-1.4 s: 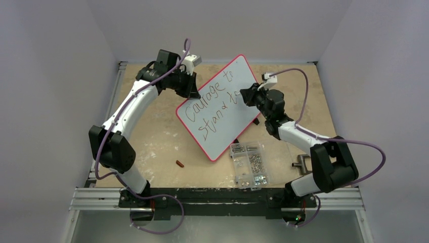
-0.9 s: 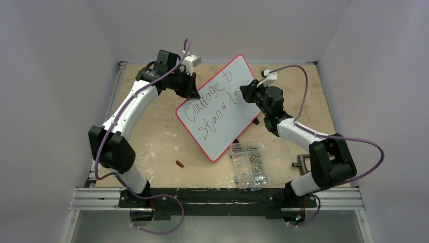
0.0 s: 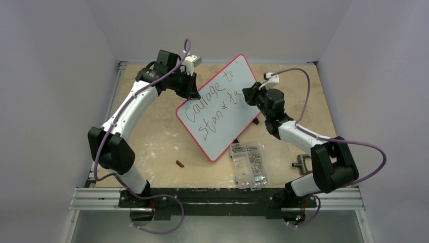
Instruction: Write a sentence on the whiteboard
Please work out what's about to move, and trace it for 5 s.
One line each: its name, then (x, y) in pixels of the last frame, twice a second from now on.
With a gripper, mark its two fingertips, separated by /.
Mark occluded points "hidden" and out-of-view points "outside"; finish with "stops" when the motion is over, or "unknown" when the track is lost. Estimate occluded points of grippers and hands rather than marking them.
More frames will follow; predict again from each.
white marker pen: (254, 88) (252, 85) (251, 81) (250, 80) (253, 86) (255, 88) (255, 85) (255, 82) (255, 77) (255, 80) (257, 87)
robot's right gripper: (244, 89)/(246, 89) (247, 83)/(249, 83) (242, 78)/(244, 79) (241, 81)/(243, 81) (243, 88)/(245, 88) (244, 89)/(246, 89) (245, 87)/(246, 87) (246, 82)/(247, 82) (246, 76)/(248, 76) (245, 79)/(247, 79) (247, 88)/(249, 89)

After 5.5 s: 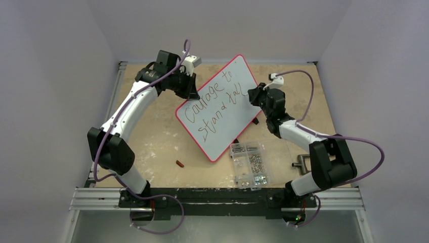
white marker pen: (259, 89) (258, 85) (262, 80) (263, 84) (263, 87) stops
robot's left gripper: (197, 96)/(198, 97) (197, 96)/(198, 97) (197, 96)/(198, 97) (197, 96)/(198, 97) (197, 95)/(198, 95) (193, 96)/(195, 97) (190, 96)/(193, 98) (188, 97)/(192, 99) (187, 96)/(193, 99) (180, 88)/(191, 95) (165, 110)/(179, 114)
robot's right gripper: (249, 91)/(251, 91) (249, 86)/(251, 87) (252, 81)/(254, 81) (254, 82)/(256, 82) (255, 86)/(256, 86) stops

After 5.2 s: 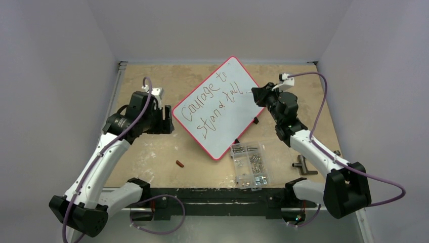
white marker pen: (262, 90) (261, 90) (260, 91) (259, 91) (259, 91) (259, 91) (256, 91) (240, 96) (220, 103) (212, 111) (208, 113)
red marker cap: (180, 164) (180, 164) (180, 164) (180, 164) (180, 164) (180, 164) (178, 162) (173, 150) (178, 125) (183, 114) (186, 109)
robot's left gripper: (158, 127)/(173, 128) (152, 150)/(172, 142) (155, 161)/(169, 150) (165, 167)/(175, 156) (171, 168)/(178, 160) (176, 164)/(178, 161) (176, 162)/(176, 161) (169, 149)/(169, 149) (173, 123)/(174, 122) (177, 109)/(178, 108) (181, 107)/(182, 106)
robot's right gripper: (254, 88)/(255, 88) (253, 89)/(255, 89) (252, 89)/(254, 90) (252, 90)/(253, 90) (252, 90)/(253, 90) (252, 90)/(253, 90) (251, 90)/(253, 90) (233, 94)/(234, 93) (213, 103)/(214, 101) (207, 109)/(208, 107) (201, 112)/(202, 110)

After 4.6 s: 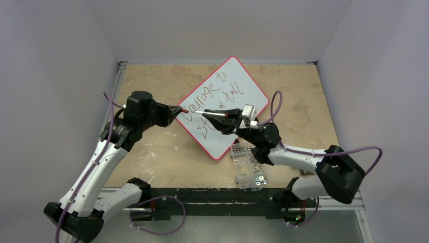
white marker pen: (210, 113) (207, 113) (206, 112) (205, 113) (202, 112) (198, 110) (194, 101) (191, 89) (187, 84) (185, 85) (189, 85)
red marker cap: (184, 111) (186, 109) (187, 109) (187, 109) (186, 108) (184, 106) (180, 98) (176, 90) (171, 87) (170, 87) (176, 90)
robot's left gripper: (180, 109)/(180, 108) (182, 107)/(182, 106) (182, 108)/(182, 106) (183, 108)/(183, 107) (184, 109)/(184, 107) (182, 107)/(182, 105) (179, 99)/(179, 97) (175, 92)/(175, 90) (170, 89)/(170, 88) (169, 89)/(168, 88) (181, 102)/(182, 94)
robot's right gripper: (204, 112)/(205, 110) (201, 112)/(202, 110) (201, 111)/(202, 108) (199, 111)/(200, 109) (196, 111)/(197, 109) (189, 108)/(191, 106) (184, 99)/(186, 97) (181, 86)/(182, 85) (175, 83)/(177, 83) (174, 83)/(175, 83) (179, 82)/(181, 81)

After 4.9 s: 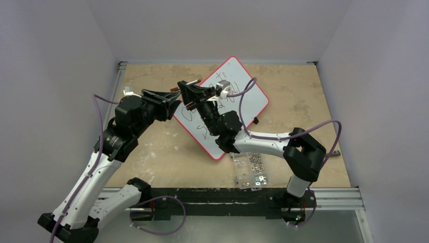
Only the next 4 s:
white marker pen: (188, 85) (196, 90) (246, 88) (267, 100) (271, 115) (273, 120) stops
red marker cap: (175, 89) (187, 95) (240, 94) (261, 107) (265, 120) (266, 125) (266, 128) stops
robot's left gripper: (180, 100)/(180, 93) (185, 105)/(186, 96) (180, 110)/(188, 94) (158, 108)/(175, 98) (143, 109)/(164, 101) (140, 108)/(162, 101) (135, 109)/(158, 101) (130, 109)/(154, 104) (128, 110)/(153, 107)
robot's right gripper: (179, 83)/(180, 82) (190, 86)/(192, 85) (243, 79)/(245, 79) (266, 97)/(268, 98) (271, 110)/(273, 111) (271, 115)/(276, 117) (268, 109)/(284, 118) (263, 96)/(281, 103) (250, 109)/(265, 111)

